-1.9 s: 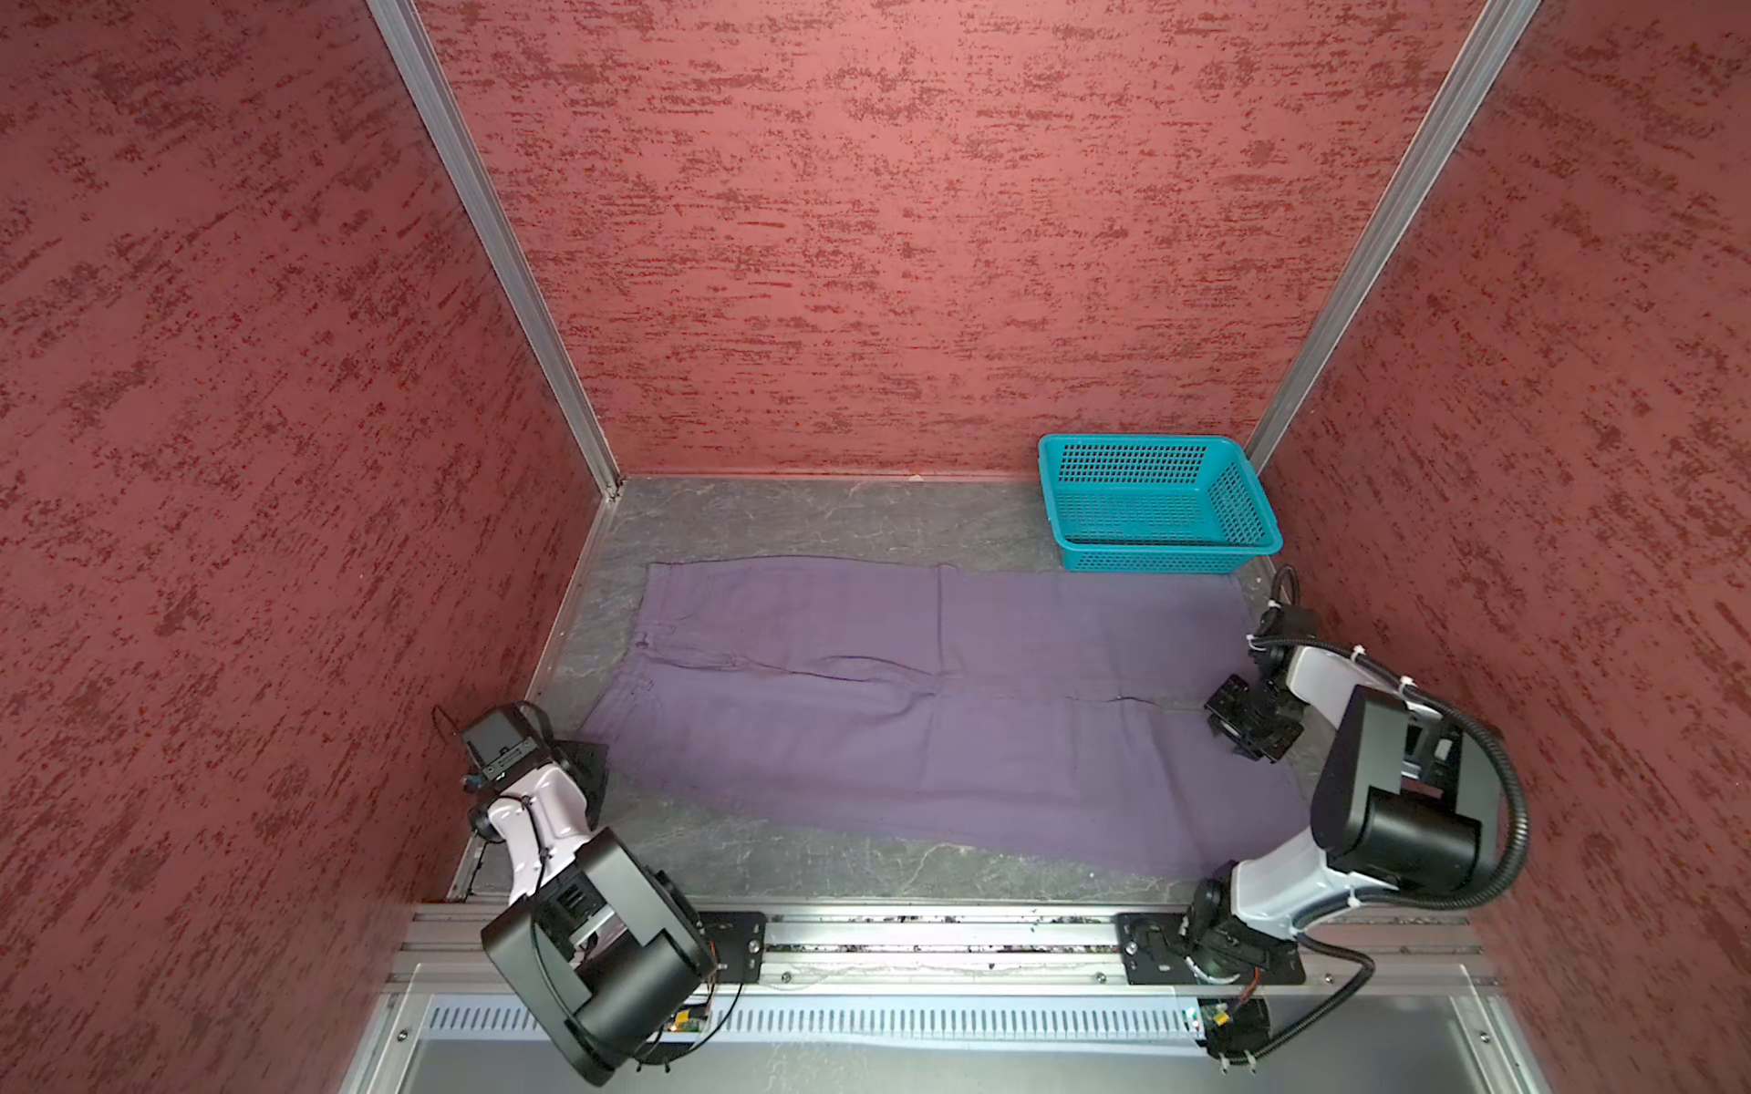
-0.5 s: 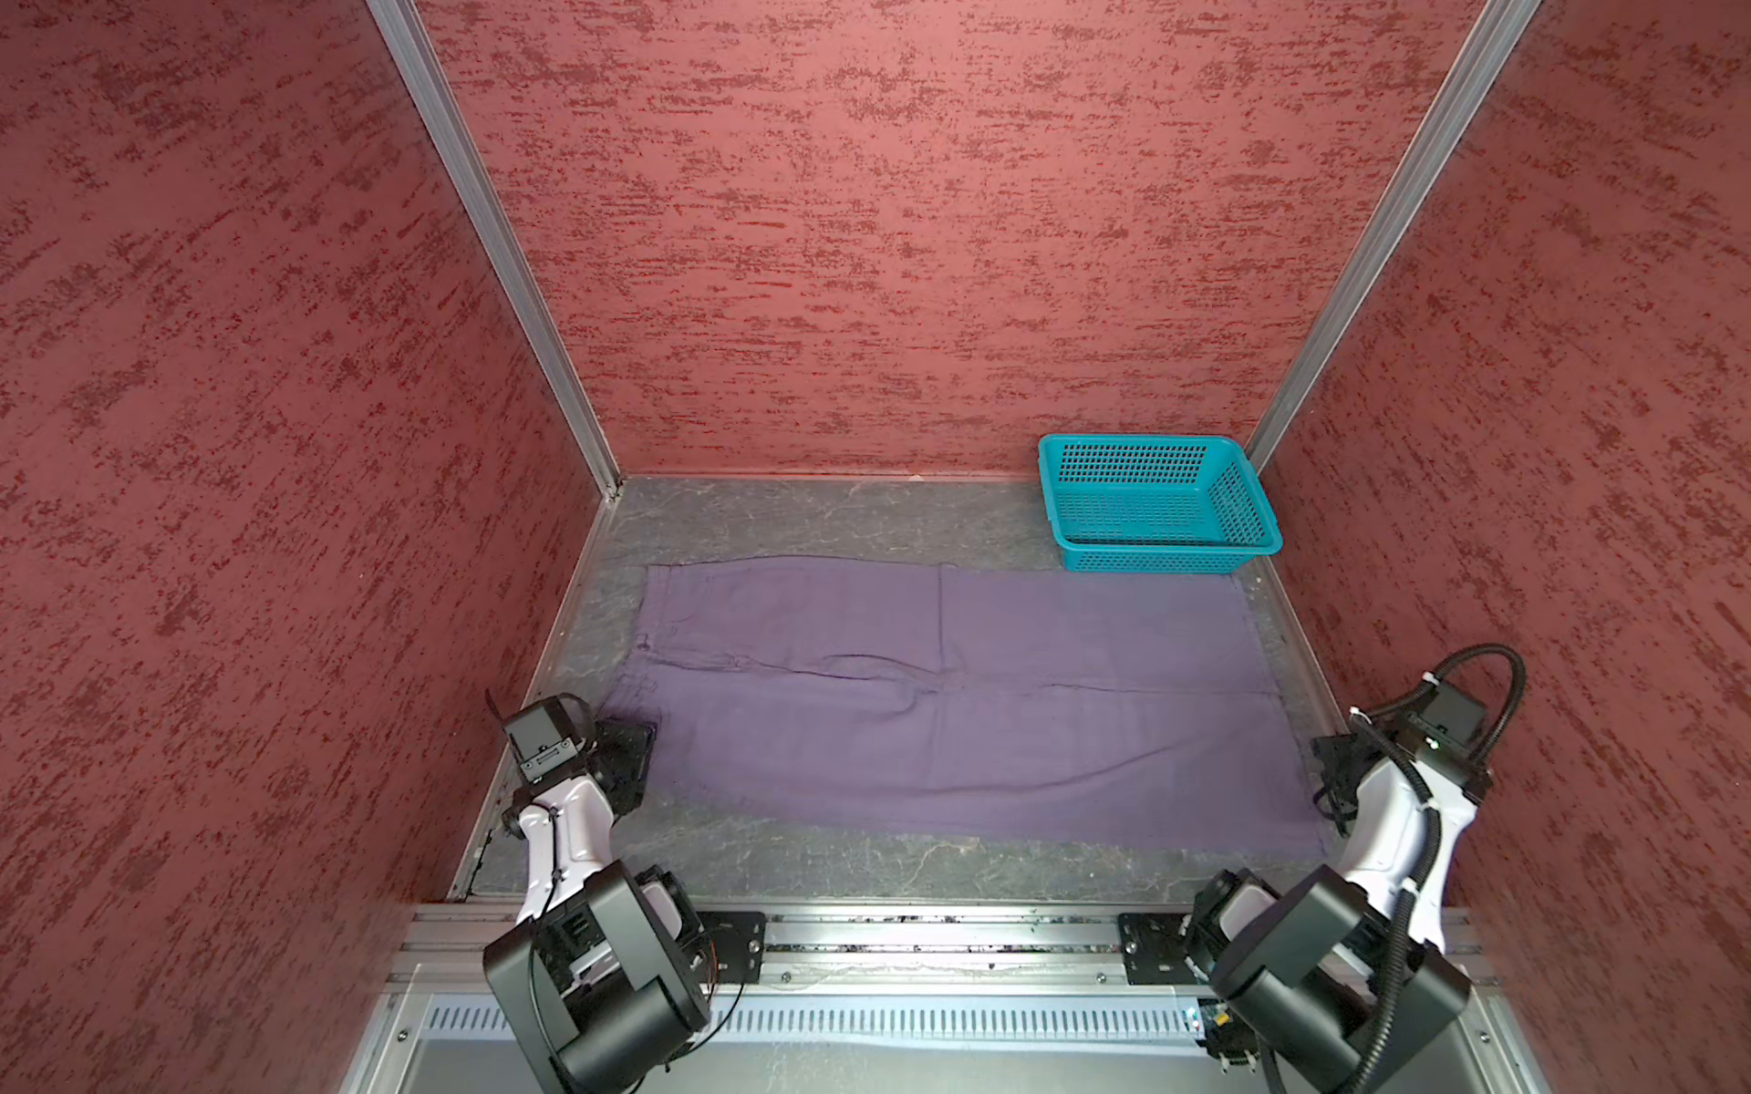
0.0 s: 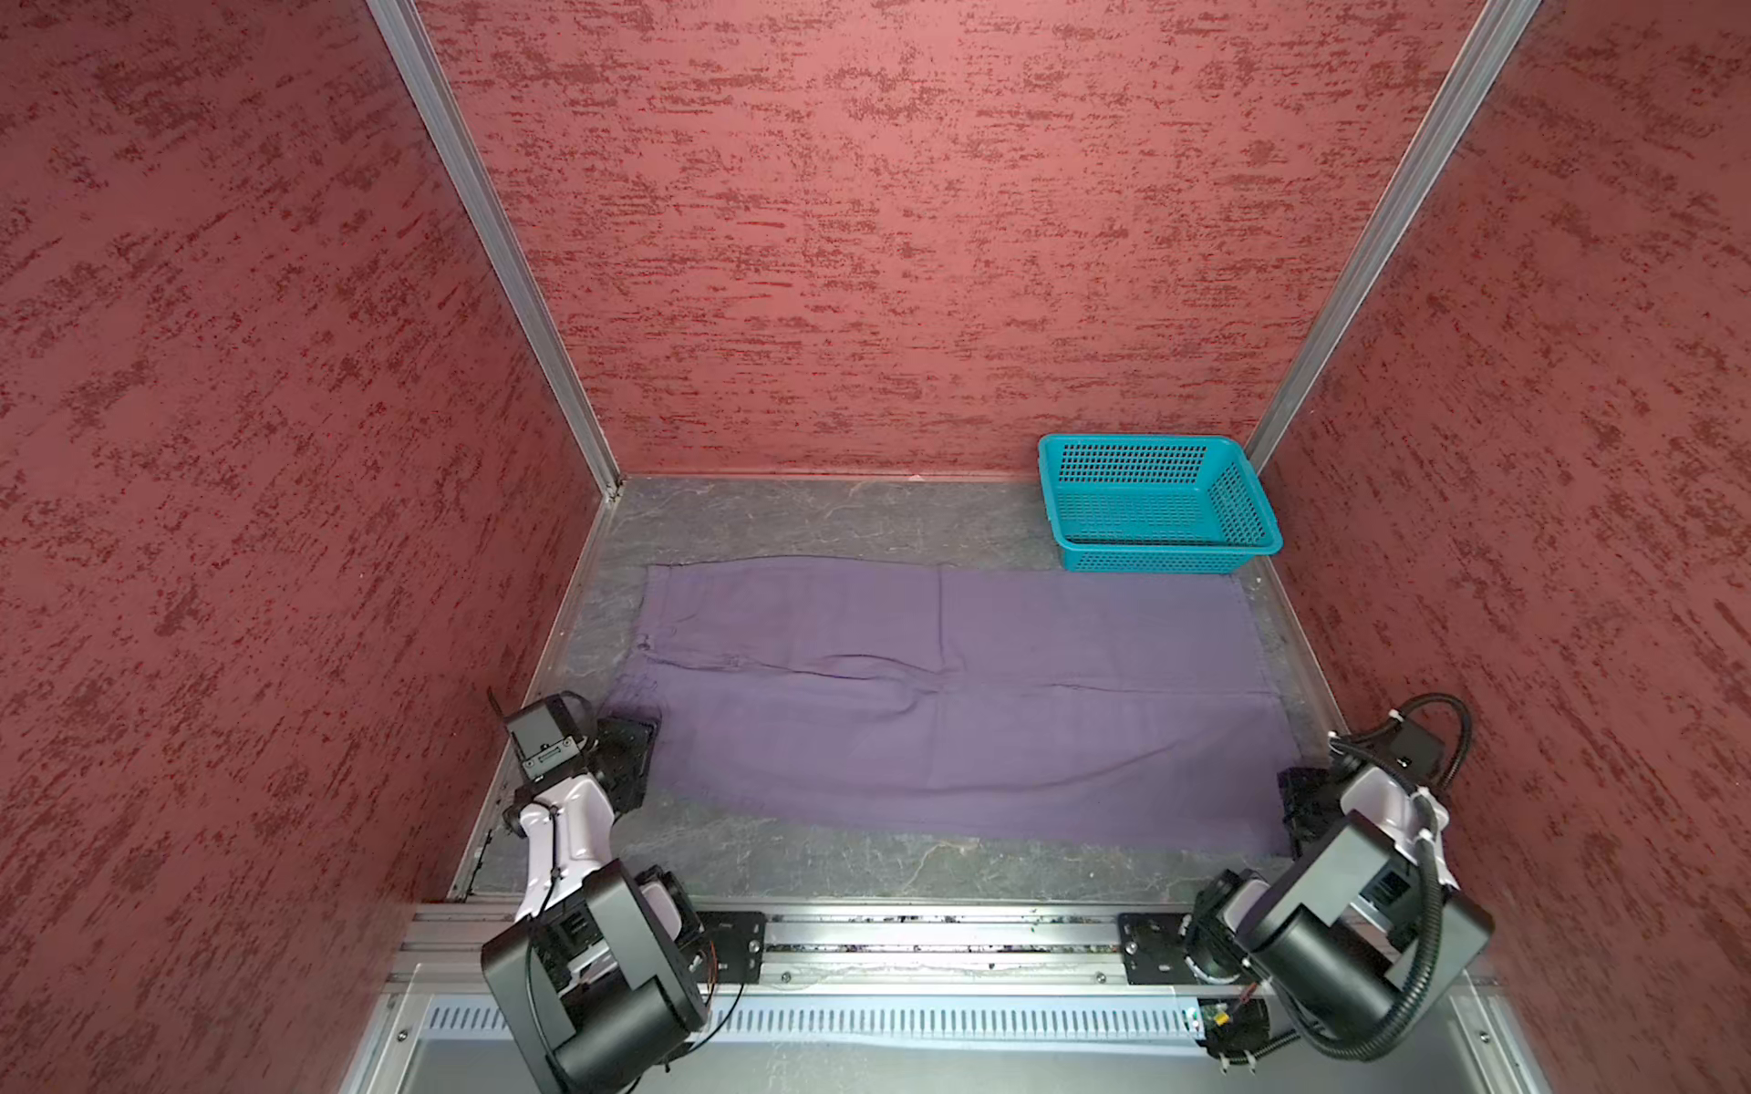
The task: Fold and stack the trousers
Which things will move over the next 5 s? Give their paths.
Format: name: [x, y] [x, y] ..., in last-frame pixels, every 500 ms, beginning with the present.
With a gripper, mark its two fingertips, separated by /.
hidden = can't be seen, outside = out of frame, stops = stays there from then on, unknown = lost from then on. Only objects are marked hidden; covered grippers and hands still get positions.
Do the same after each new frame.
purple trousers: [949, 703] [949, 698] [947, 688] [946, 681] [945, 676] [944, 671] [939, 667] [931, 663] [925, 661] stops
robot's left gripper: [647, 767]/[657, 721] [643, 772]/[657, 714] [637, 766]/[660, 700] [639, 735]/[640, 733] [592, 690]/[593, 688] [560, 671]/[561, 669] [593, 639]/[594, 637] [613, 628]/[614, 626] [625, 616]/[627, 615] [644, 604]/[645, 603] [636, 606]/[654, 581]
robot's right gripper: [1287, 800]/[1296, 844] [1290, 801]/[1291, 803] [1284, 781]/[1284, 783] [1285, 776]/[1285, 778] [1316, 707]/[1316, 709] [1323, 653]/[1323, 655] [1304, 641]/[1305, 643] [1289, 627]/[1290, 629] [1278, 615]/[1279, 617] [1245, 585]/[1245, 587] [1221, 588]/[1230, 613]

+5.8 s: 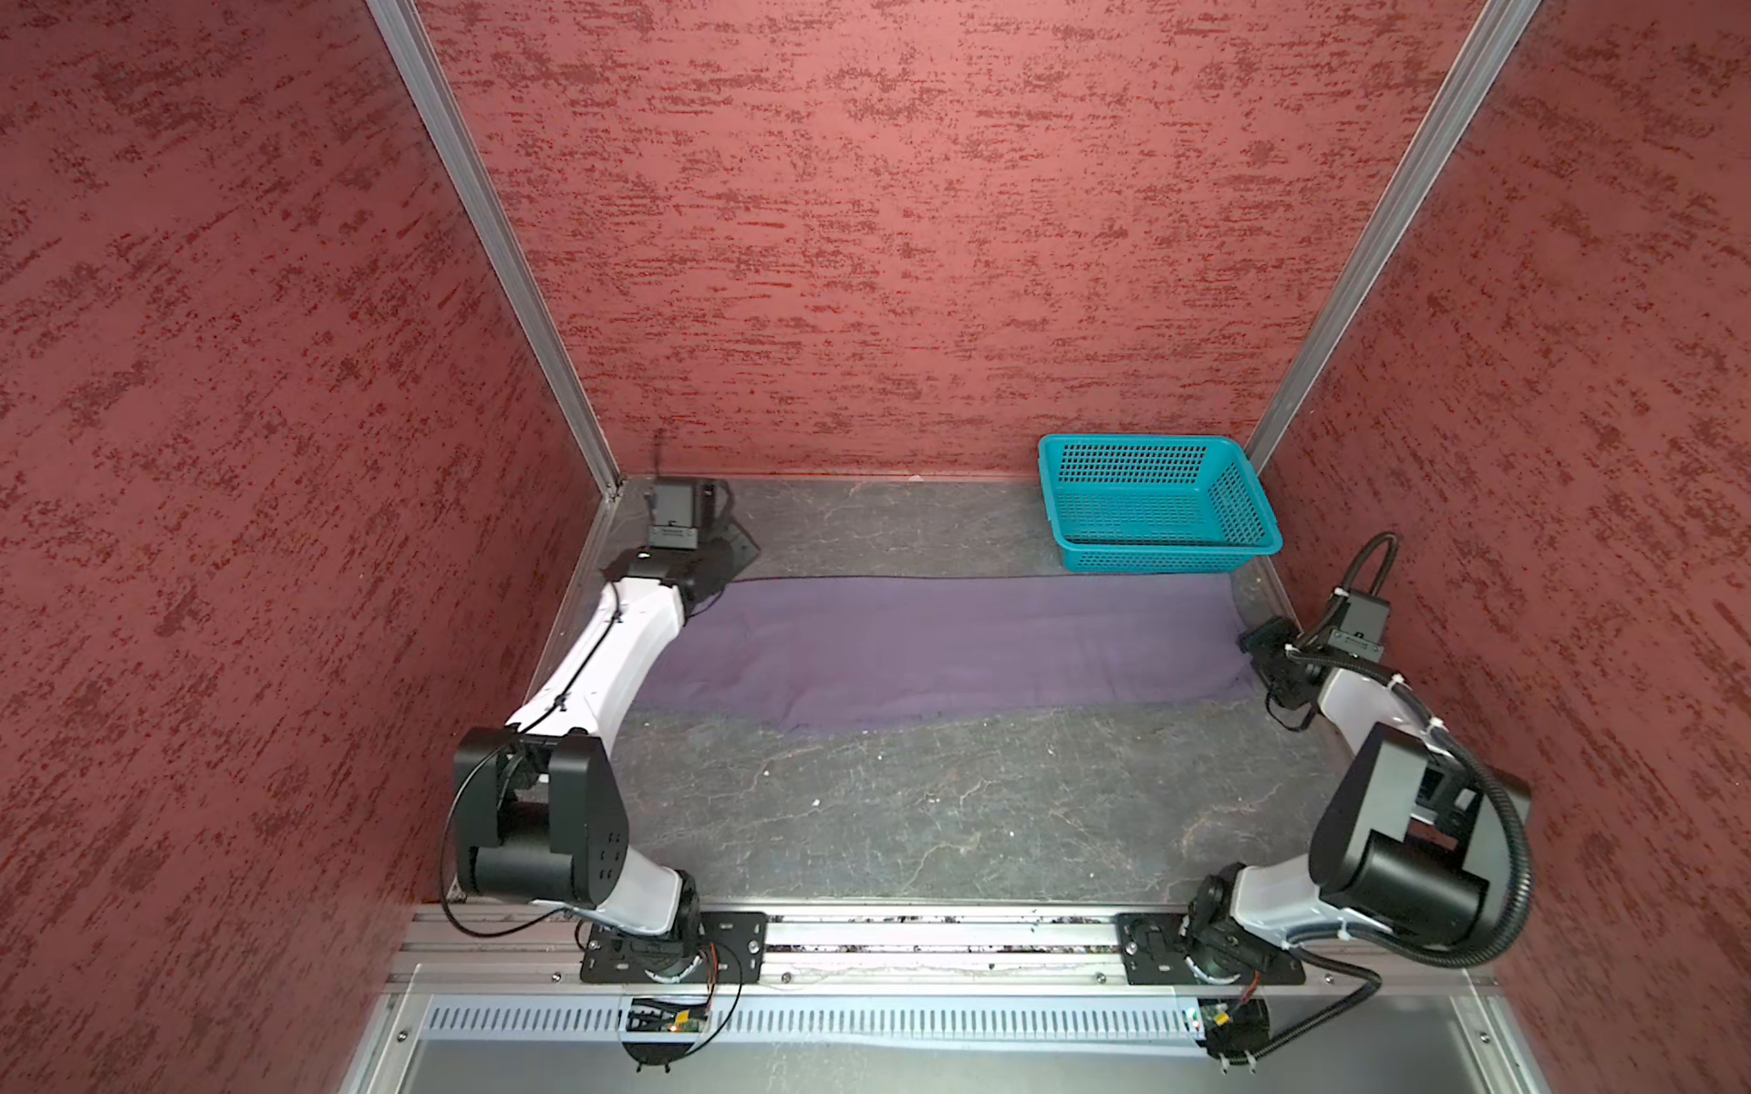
robot's left gripper: [726, 557]/[746, 540] [904, 617]/[912, 614] [924, 615]/[932, 611] [926, 626]/[934, 623] [953, 638]/[962, 636] [1014, 639]/[1024, 637] [1040, 658]/[1050, 657] [1028, 678]/[1037, 677] [875, 628]/[901, 613] [700, 683]/[733, 648] [648, 712]/[669, 684]
robot's right gripper: [1244, 635]/[1266, 668] [1239, 679]/[1240, 679] [1242, 604]/[1252, 617] [1215, 666]/[1243, 699] [1231, 680]/[1235, 685] [1237, 677]/[1238, 678] [1244, 649]/[1245, 650] [1242, 671]/[1243, 672] [1249, 663]/[1263, 696] stops

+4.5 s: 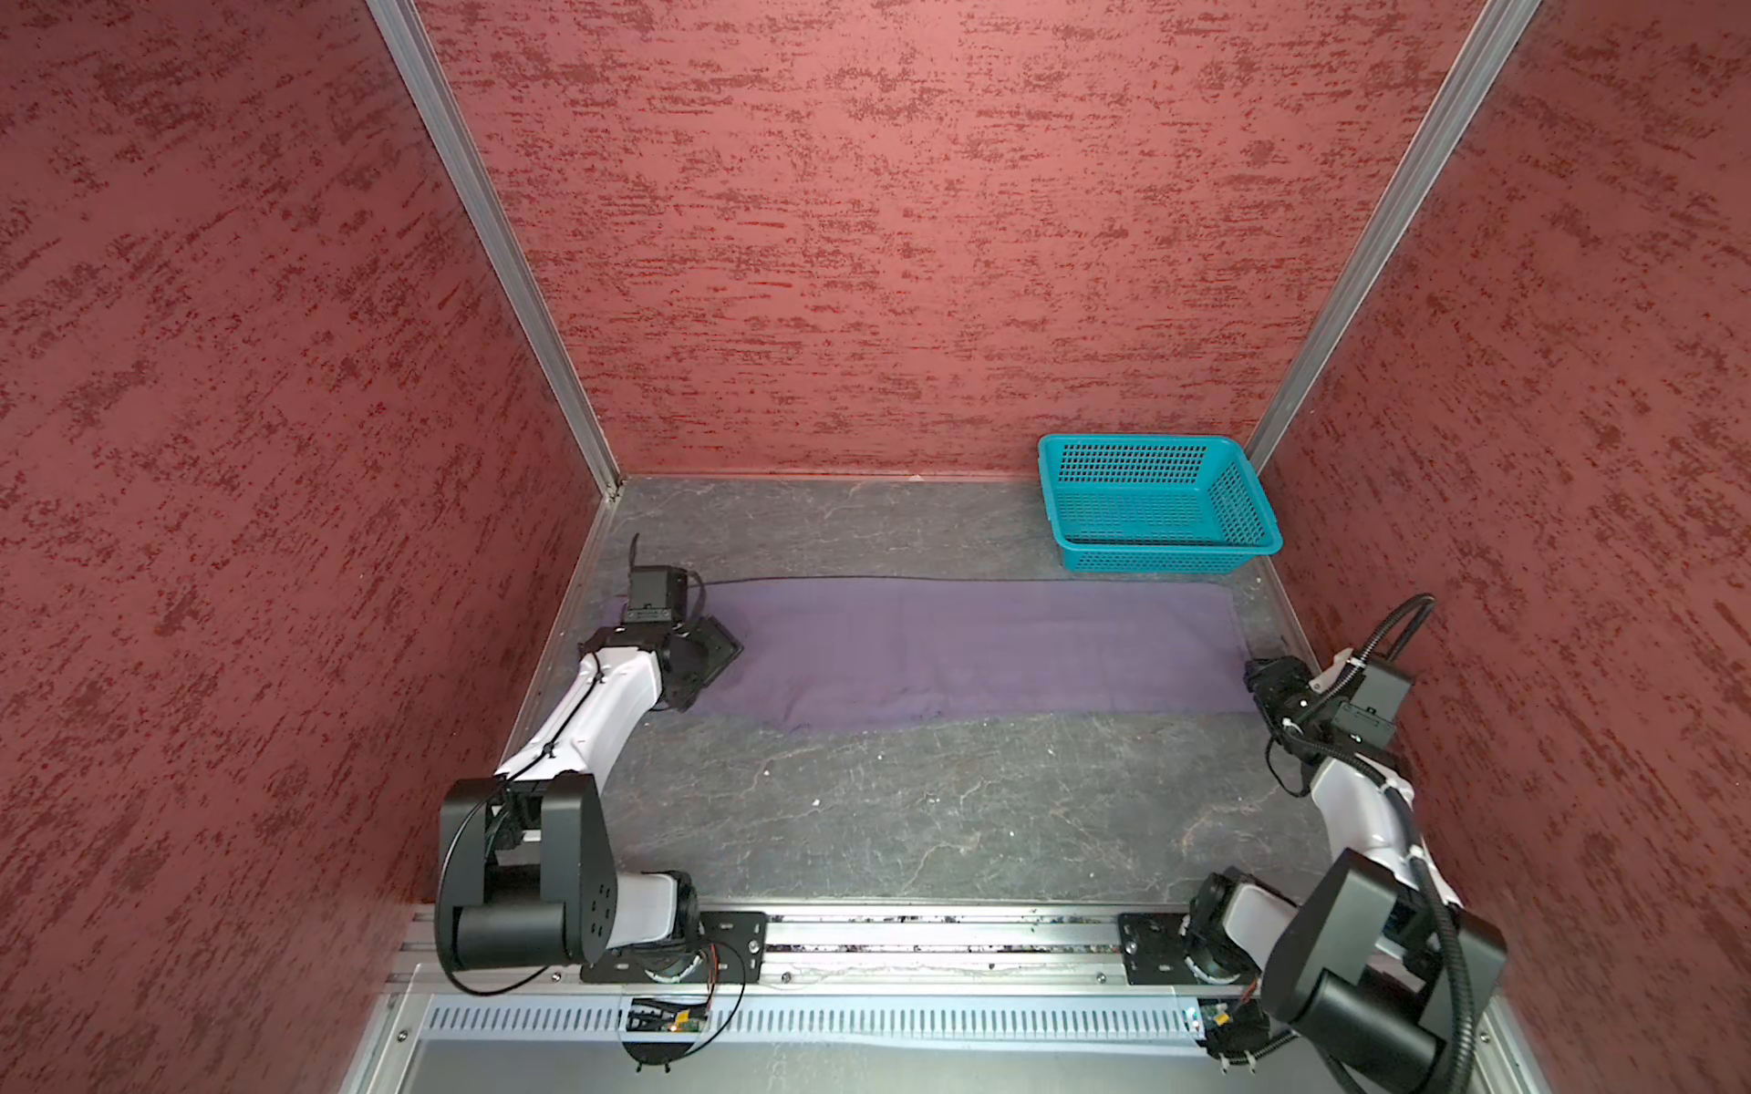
purple trousers: [916, 651] [916, 651] [906, 655] [862, 673] [862, 673] [862, 673] [862, 673] [862, 673] [862, 673] [839, 671] [800, 674]
robot's left gripper: [700, 683]/[733, 648] [648, 712]/[669, 684] [629, 706]/[629, 705] [585, 721]/[609, 678] [629, 703]/[648, 673] [837, 605]/[866, 594] [996, 641]/[1026, 639] [1019, 663]/[1047, 661] [1027, 676]/[1055, 673] [999, 644]/[1025, 639] [876, 672]/[897, 661]
robot's right gripper: [1250, 660]/[1265, 689] [1243, 664]/[1256, 687] [1244, 663]/[1256, 684] [1244, 665]/[1256, 686] [1242, 665]/[1258, 694] [1231, 681]/[1250, 716] [1189, 687]/[1214, 725] [1176, 675]/[1194, 701] [1178, 671]/[1182, 676] [1165, 606]/[1169, 610] [1024, 583]/[1029, 584]

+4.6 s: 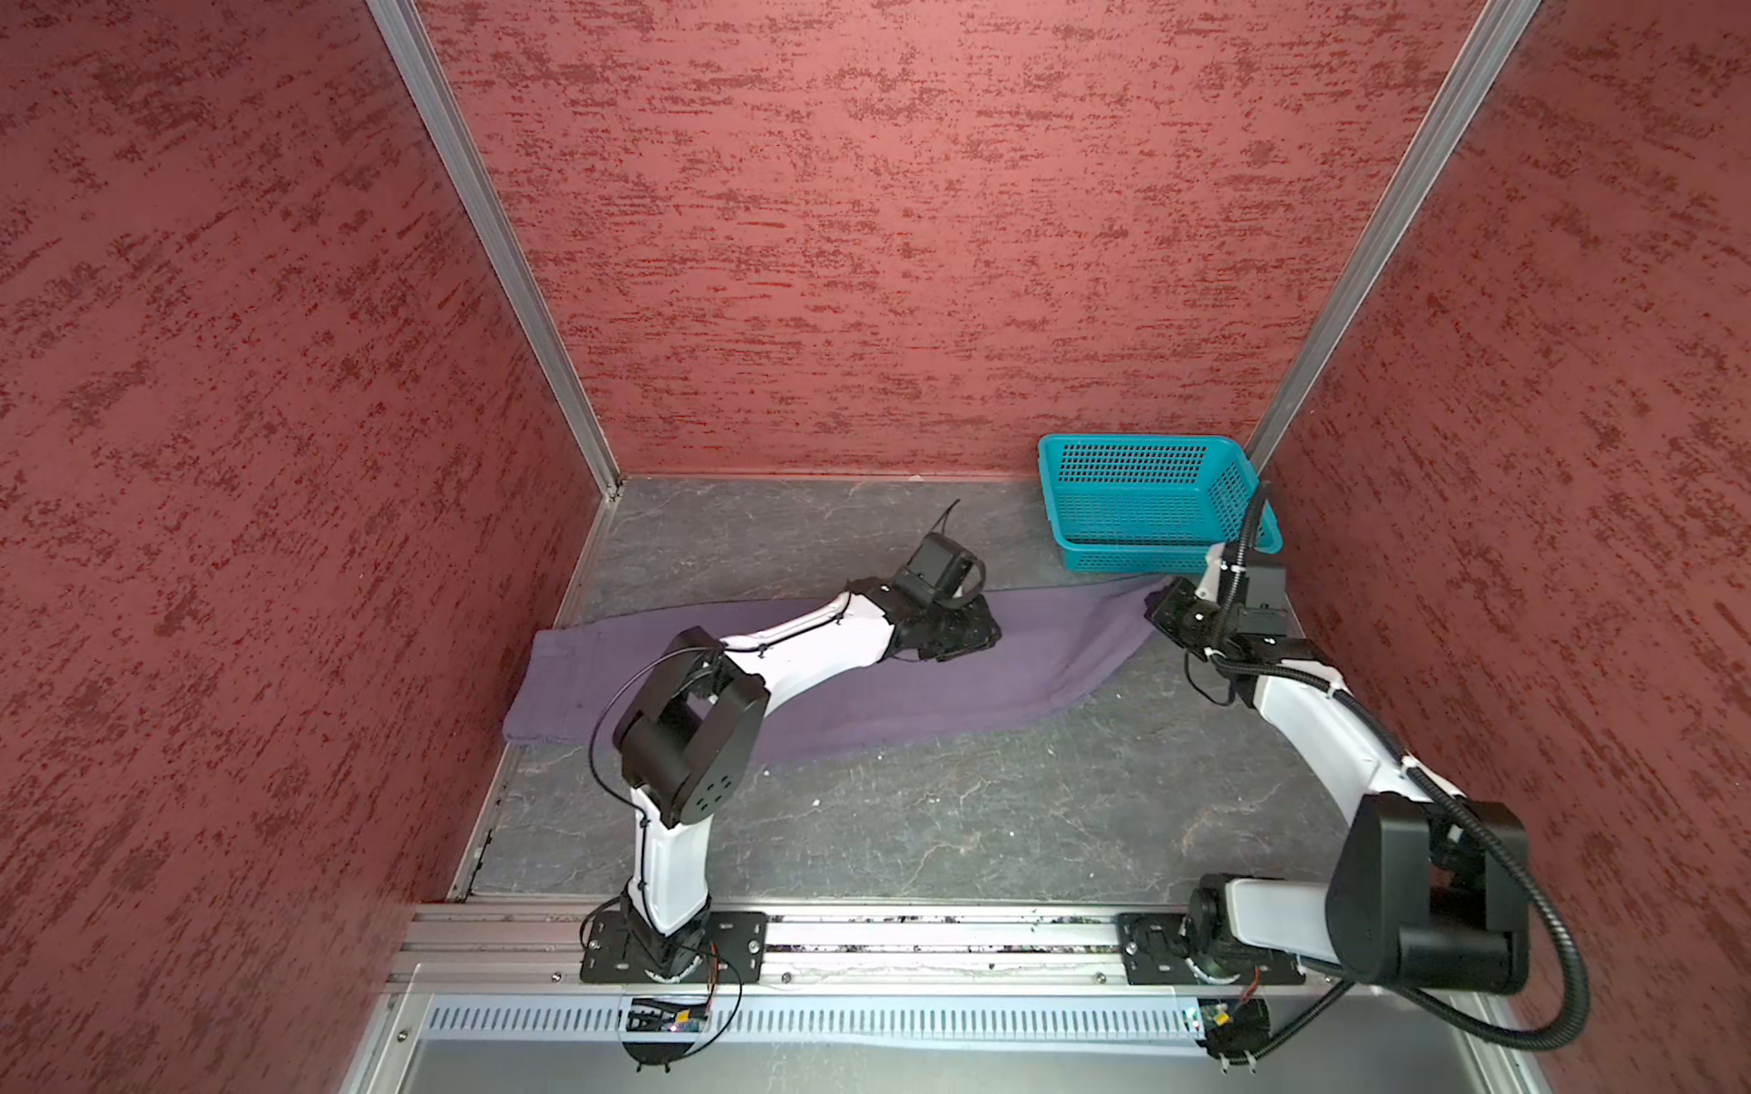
purple trousers: [835, 670] [791, 676] [774, 676] [764, 673] stops
robot's left gripper: [975, 640]/[1000, 633] [858, 678]/[878, 666] [805, 699]/[822, 687] [810, 708]/[824, 698] [793, 717]/[812, 704] [780, 696]/[818, 673] [868, 666]/[930, 664] [861, 672]/[913, 685] [856, 672]/[883, 673] [863, 669]/[873, 667] [864, 636]/[866, 635]
robot's right gripper: [1147, 597]/[1151, 601] [995, 595]/[1000, 597] [900, 643]/[905, 643] [857, 651]/[862, 651] [849, 701]/[857, 699] [857, 739]/[883, 722] [981, 648]/[1011, 653] [993, 663]/[1020, 673] [993, 667]/[1019, 678] stops

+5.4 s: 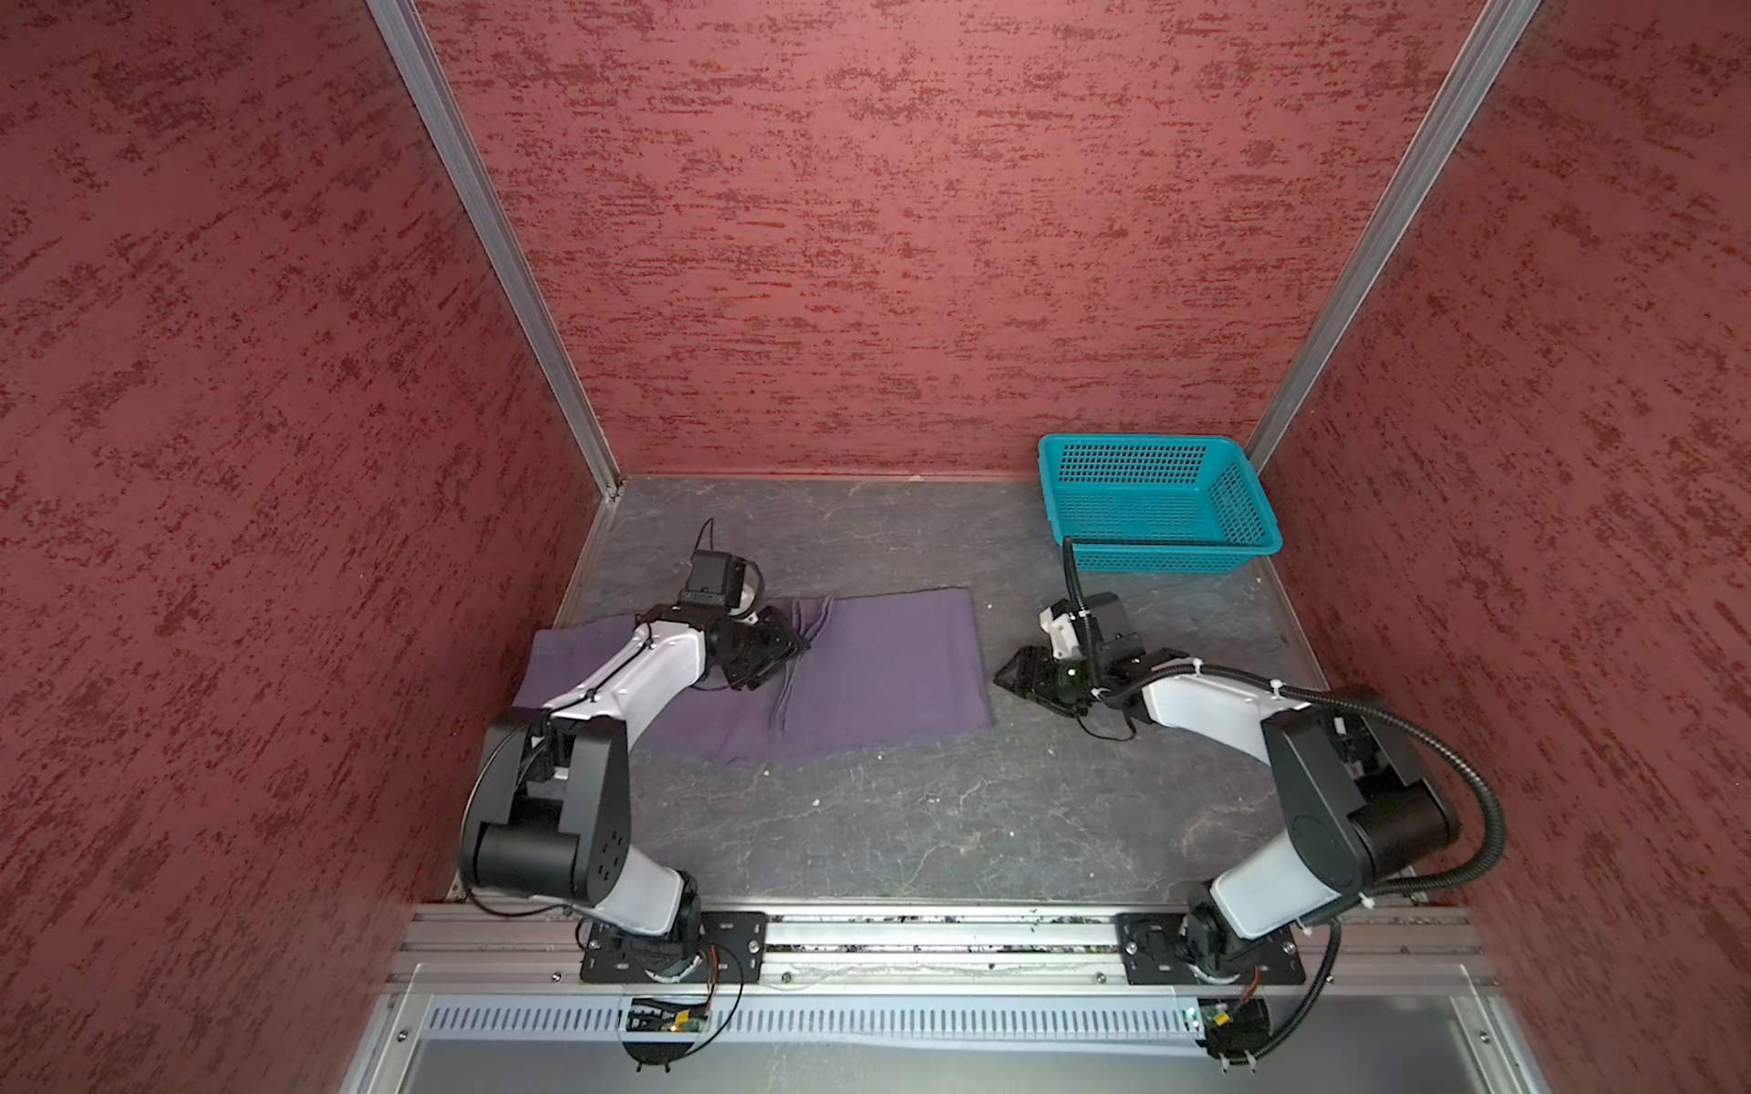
purple trousers: [755, 676] [779, 677] [802, 678] [873, 676] [944, 673] [968, 673] [938, 673] [921, 678] stops
robot's left gripper: [786, 664]/[810, 645] [757, 654]/[783, 630] [738, 677]/[761, 652] [736, 673]/[759, 648] [742, 684]/[764, 660] [758, 693]/[781, 671] [772, 695]/[793, 677] [777, 690]/[797, 673] [781, 687]/[801, 671] [780, 689]/[800, 674] [772, 645]/[799, 626]
robot's right gripper: [996, 678]/[1025, 691] [982, 662]/[1011, 677] [970, 676]/[973, 678] [1083, 655]/[1084, 656] [1183, 604]/[1184, 605] [1053, 581]/[1055, 582] [939, 584]/[940, 584] [876, 612]/[878, 613] [834, 655]/[842, 654] [809, 667]/[824, 664] [986, 599]/[1004, 601]

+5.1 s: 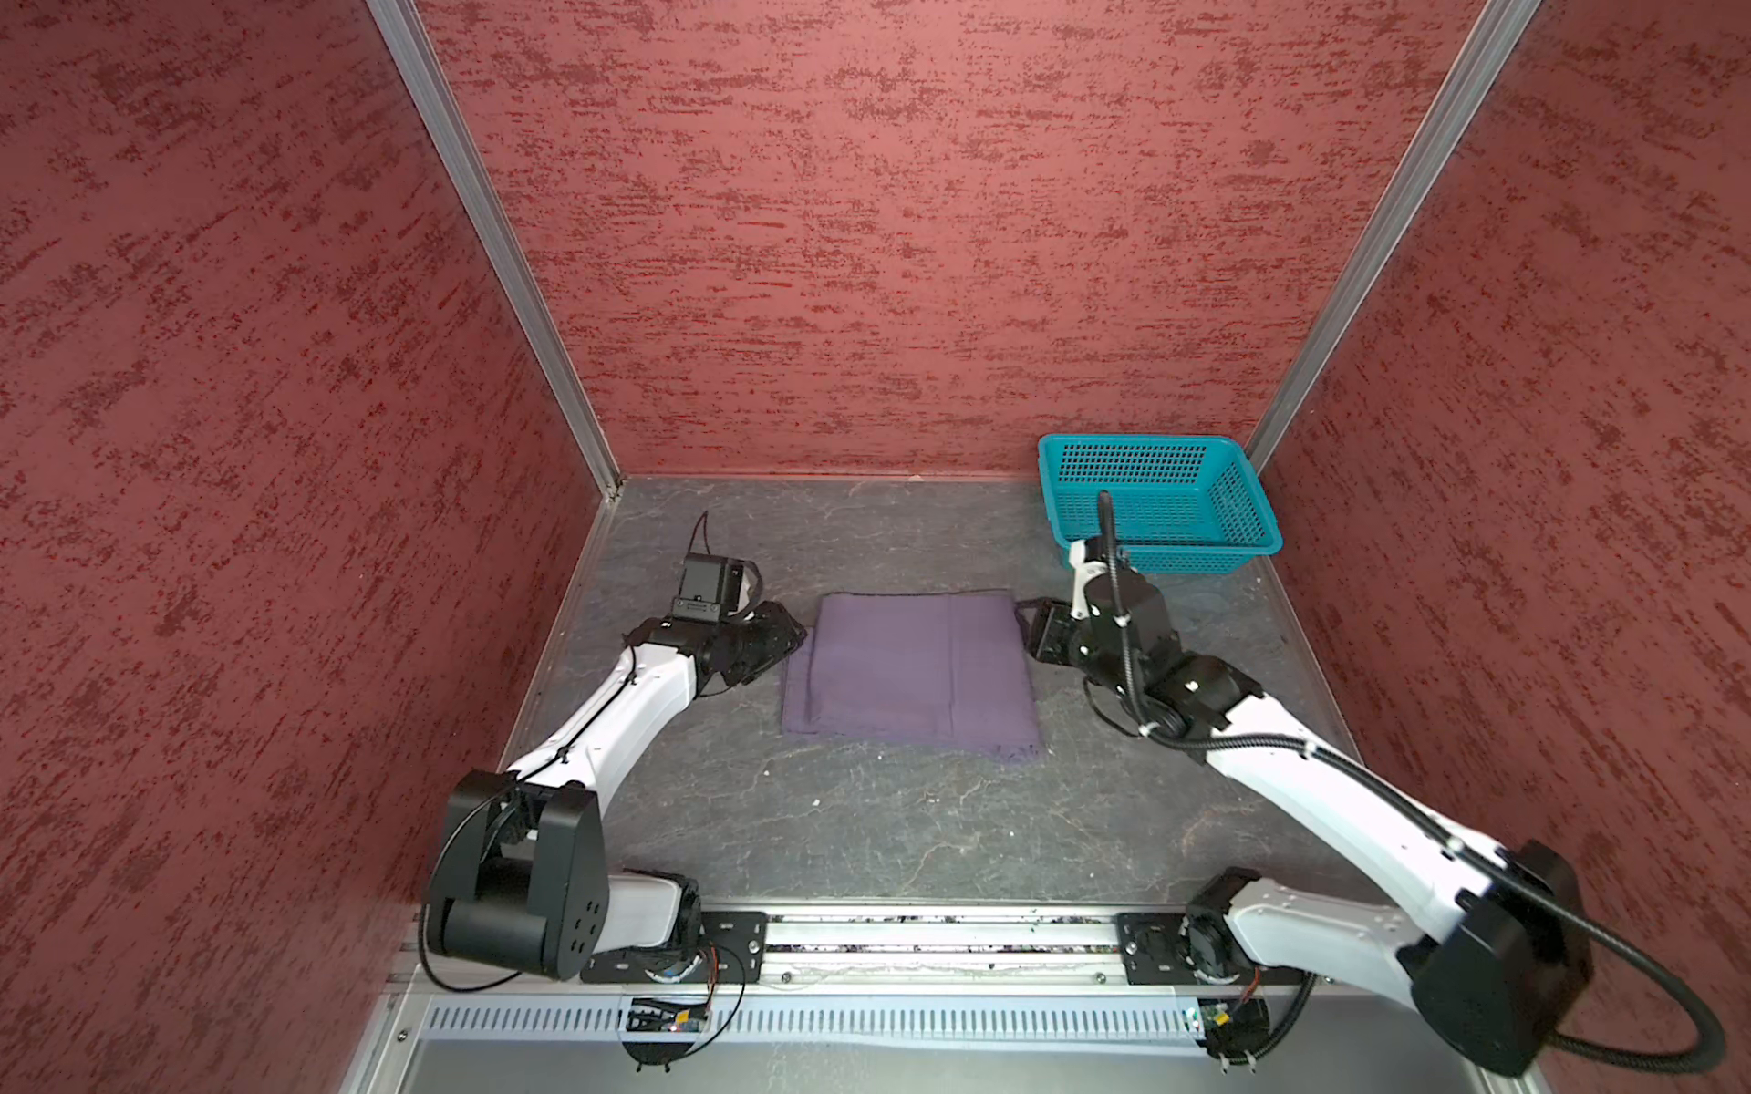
robot's left gripper: [777, 652]/[805, 633] [800, 665]/[830, 647] [831, 653]/[833, 652] [836, 593]/[838, 592] [728, 706]/[759, 676] [751, 653]/[777, 633] [744, 672]/[782, 646] [774, 670]/[781, 666] [787, 628]/[797, 623] [754, 640]/[772, 630] [810, 693]/[819, 688]
robot's right gripper: [1015, 608]/[1044, 612] [1096, 613]/[1158, 639] [1099, 614]/[1164, 643] [1095, 616]/[1160, 645] [1084, 619]/[1144, 646] [1015, 660]/[1034, 664] [960, 685]/[997, 685] [984, 694]/[1001, 695] [994, 702]/[1019, 706] [996, 662]/[997, 662] [984, 727]/[984, 727]

